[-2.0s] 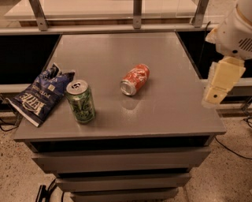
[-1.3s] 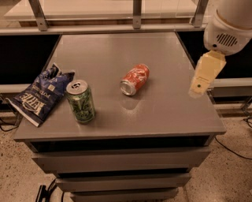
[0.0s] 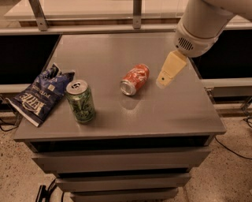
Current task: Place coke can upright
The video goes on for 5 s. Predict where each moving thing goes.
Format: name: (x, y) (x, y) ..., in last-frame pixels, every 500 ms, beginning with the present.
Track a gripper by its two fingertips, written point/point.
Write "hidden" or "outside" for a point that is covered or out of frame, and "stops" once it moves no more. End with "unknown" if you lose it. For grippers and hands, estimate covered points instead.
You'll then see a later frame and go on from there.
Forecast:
robot gripper: (160, 86)/(182, 40) (154, 81)/(187, 41) (151, 76)/(192, 43) (148, 72)/(198, 46) (145, 67)/(203, 48) (133, 58)/(197, 54) (130, 53)/(193, 58) (130, 51)/(192, 61) (127, 47)/(188, 61) (122, 45)/(178, 63) (120, 46)/(174, 66)

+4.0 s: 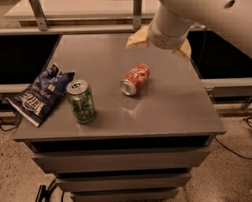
robot gripper: (127, 47)/(188, 61) (122, 45)/(178, 63) (120, 46)/(174, 66) (120, 50)/(173, 69) (120, 53)/(172, 72) (120, 58)/(168, 79) (120, 63)/(165, 85) (120, 65)/(164, 88) (117, 67)/(161, 91) (118, 69)/(158, 91) (123, 72)/(151, 88)

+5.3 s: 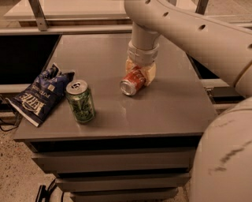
red coke can: (135, 80) (134, 79) (133, 79) (136, 77) (143, 69) (146, 66) (147, 68) (155, 75) (166, 76) (164, 75) (164, 73)
robot gripper: (127, 72)/(146, 85) (126, 72)/(146, 85) (126, 71)/(145, 84) (128, 69)/(147, 82) (134, 61)/(155, 75) (137, 58)/(158, 72) (137, 59)/(159, 73) (144, 66)/(166, 76) (154, 65)/(176, 75) (153, 65)/(174, 74) (152, 63)/(172, 72)

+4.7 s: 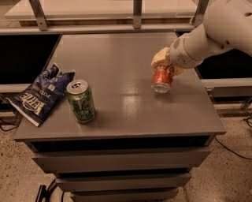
red coke can: (163, 75) (164, 72) (164, 70) (164, 68) (164, 65) (161, 65) (160, 65) (159, 65) (157, 65) (158, 64) (157, 63)
robot gripper: (152, 65)/(173, 74) (153, 62)/(172, 70) (152, 60)/(170, 67) (152, 58)/(168, 63) (152, 56)/(166, 59) (149, 55)/(163, 57) (147, 56)/(161, 56) (146, 57)/(160, 55) (145, 57)/(158, 54) (145, 57)/(158, 51) (145, 56)/(158, 49)

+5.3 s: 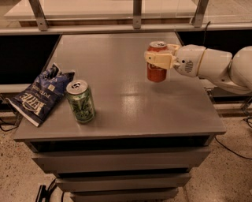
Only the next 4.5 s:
red coke can: (157, 62) (157, 63) (158, 64) (158, 67) (158, 70) (159, 74) (163, 78) stops
robot gripper: (144, 56)/(158, 48) (145, 58)/(158, 48) (145, 60)/(157, 49) (145, 63)/(157, 52) (144, 66)/(157, 54) (144, 71)/(157, 58) (144, 83)/(162, 59) (148, 88)/(169, 58) (155, 89)/(174, 57) (161, 88)/(178, 57)

